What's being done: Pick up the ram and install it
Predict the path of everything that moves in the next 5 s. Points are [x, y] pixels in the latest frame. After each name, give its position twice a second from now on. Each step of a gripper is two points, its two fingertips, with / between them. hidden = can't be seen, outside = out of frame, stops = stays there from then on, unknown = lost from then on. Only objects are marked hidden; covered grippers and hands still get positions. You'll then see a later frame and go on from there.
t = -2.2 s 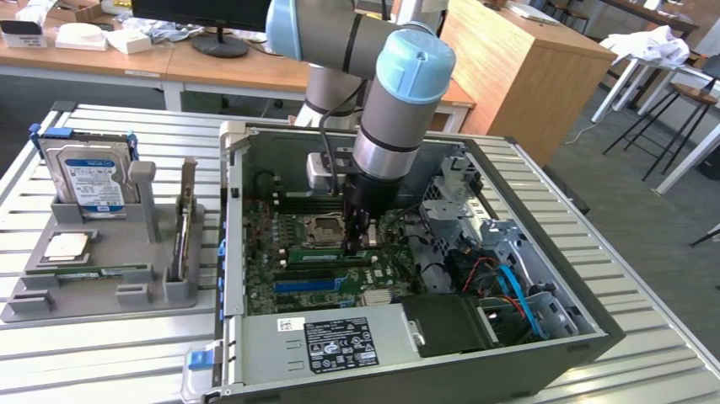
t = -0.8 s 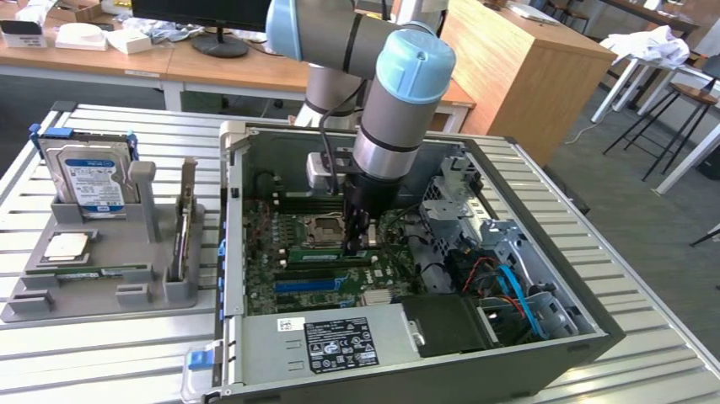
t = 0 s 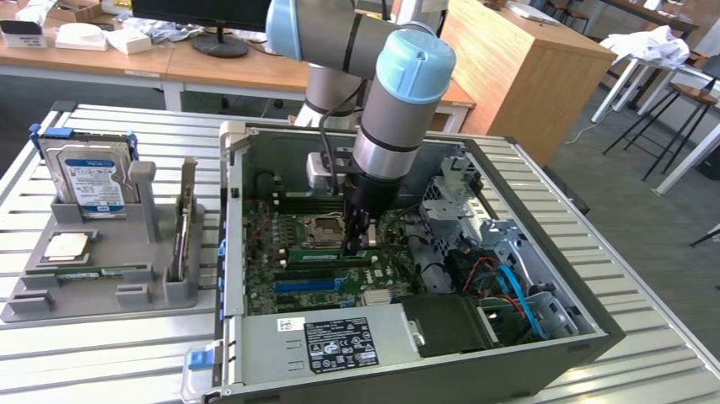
gripper: [347, 251]/[347, 252] [347, 252]/[347, 252] [347, 252]/[347, 253] [346, 253]/[347, 254] [346, 253]/[347, 254] [346, 252]/[347, 256] [345, 250]/[347, 258] [347, 245]/[349, 253] [349, 236]/[351, 244] [352, 228]/[354, 236] [355, 220]/[357, 227]

